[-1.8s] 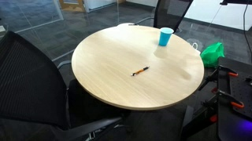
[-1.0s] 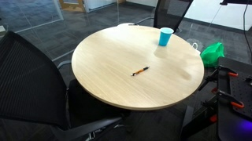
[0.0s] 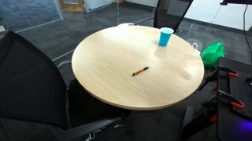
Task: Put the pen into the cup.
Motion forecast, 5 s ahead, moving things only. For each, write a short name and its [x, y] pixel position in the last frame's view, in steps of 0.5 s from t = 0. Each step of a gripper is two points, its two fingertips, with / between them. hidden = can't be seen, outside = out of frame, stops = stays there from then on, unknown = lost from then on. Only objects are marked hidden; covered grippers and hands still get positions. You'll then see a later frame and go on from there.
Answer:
gripper: outside [185, 10]/[169, 6] [184, 8]/[168, 4] [178, 25]/[159, 18] [174, 45]/[156, 40] [160, 59]/[143, 53] [151, 64]/[136, 60] [148, 66]/[133, 62] [148, 67]/[134, 62] [152, 68]/[138, 63] [153, 71]/[139, 66]

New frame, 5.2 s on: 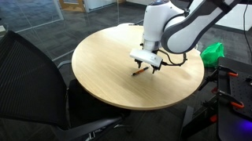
orange and black pen: [140, 71] [142, 70] [143, 70] [145, 63] [150, 46] [156, 32] [158, 29] [161, 23] hidden hidden hidden
gripper: [153, 72]/[140, 67] [149, 72]/[144, 70] [147, 72]/[145, 71] [146, 62]/[144, 61] [153, 43]/[150, 42] [160, 29]/[158, 28] [162, 27]/[160, 26] [171, 8]/[169, 7] [181, 5]/[179, 4] [185, 8]/[183, 8] [185, 8]/[183, 7]

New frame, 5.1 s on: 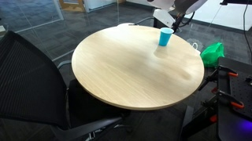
gripper: [185, 8]/[183, 7] [184, 10]/[182, 9] [182, 16]/[180, 15] [179, 19]/[177, 18] [173, 20]/[171, 19] [171, 23]/[169, 23] [170, 27]/[168, 26] [172, 27]/[164, 25] [173, 25]/[162, 22] [177, 18]/[166, 13] [180, 2]/outside

